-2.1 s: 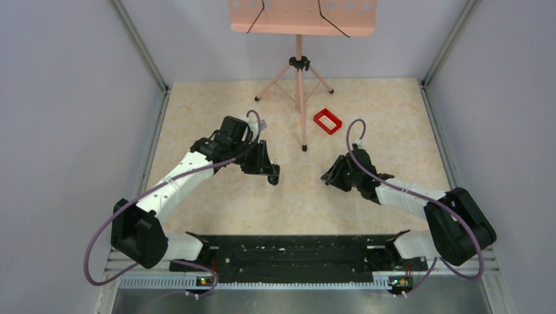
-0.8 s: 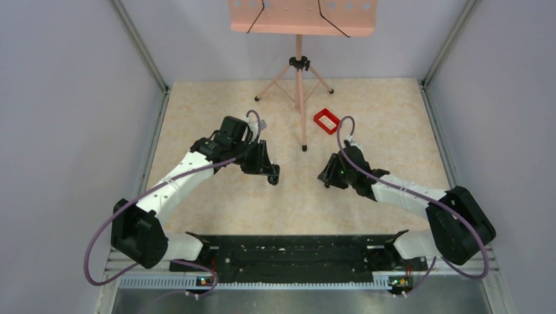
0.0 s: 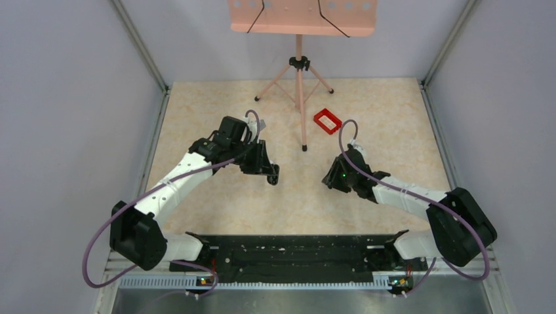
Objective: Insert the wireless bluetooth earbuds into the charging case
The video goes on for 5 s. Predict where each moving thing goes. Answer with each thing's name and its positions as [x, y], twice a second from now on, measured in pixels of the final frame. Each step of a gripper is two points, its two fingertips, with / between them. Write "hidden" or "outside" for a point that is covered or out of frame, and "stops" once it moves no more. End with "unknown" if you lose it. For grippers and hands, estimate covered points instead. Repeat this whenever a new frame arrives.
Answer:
small black earbud: [328, 184] [328, 184] hidden hidden hidden hidden hidden hidden [334, 184] [313, 177] [292, 170]
robot's right gripper: [323, 181]/[331, 183] [329, 185]/[335, 188] [324, 179]/[330, 181] [320, 180]/[326, 182] [324, 181]/[330, 183] [329, 183]/[335, 185] [333, 188]/[336, 189] [334, 187]/[339, 188] [337, 186]/[337, 186] [329, 173]/[329, 174] [295, 172]/[296, 172]

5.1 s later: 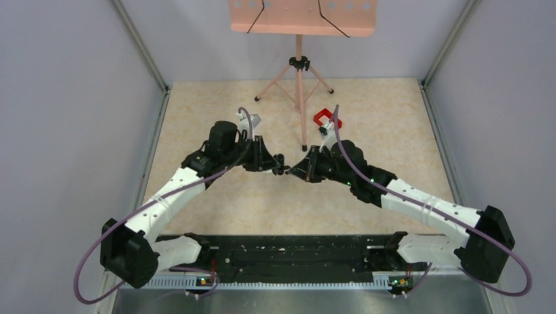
robot's right gripper: [290, 170]/[290, 170] [285, 170]/[285, 170] [283, 169]/[283, 169] stops

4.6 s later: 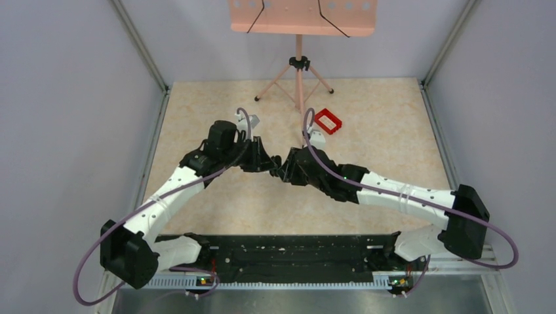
black charging case: [275, 166] [279, 168] [279, 168] [279, 168] [280, 169] [285, 170] [292, 169] [294, 166] [295, 162] stops
robot's left gripper: [273, 166]/[276, 166] [276, 168]/[280, 168] [277, 168]/[280, 168] [277, 168]/[280, 168] [277, 168]/[280, 168] [284, 170]/[286, 170] [290, 167]/[291, 168] [291, 164]/[291, 165] [292, 161]/[292, 161] stops
robot's right gripper: [278, 171]/[286, 172] [281, 169]/[291, 170] [281, 170]/[286, 171] [281, 171]/[285, 172] [278, 172]/[288, 172] [311, 166]/[317, 169] [311, 166]/[315, 167] [306, 174]/[304, 168] [304, 172]/[299, 165] [305, 168]/[297, 163] [305, 165]/[294, 157]

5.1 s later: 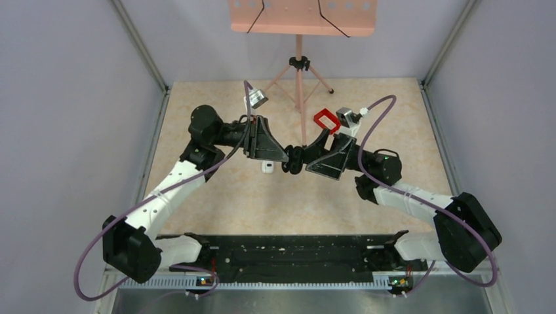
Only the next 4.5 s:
black charging case: [293, 160] [291, 160] [292, 160] [293, 159] [295, 159] [305, 174] [308, 193] [309, 199] stops
robot's left gripper: [290, 157]/[289, 157] [289, 157]/[288, 157] [290, 157]/[288, 158] [290, 156]/[289, 157] [292, 157]/[291, 157] [308, 178]/[309, 177] [310, 195]/[312, 194] [305, 199]/[307, 198] [295, 195]/[307, 193] [258, 141]/[281, 146]
robot's right gripper: [306, 165]/[293, 156] [308, 169]/[294, 159] [306, 166]/[296, 159] [303, 163]/[294, 155] [304, 161]/[305, 151] [333, 162]/[351, 158] [337, 163]/[357, 162] [337, 163]/[357, 162] [335, 163]/[356, 163] [334, 167]/[360, 170]

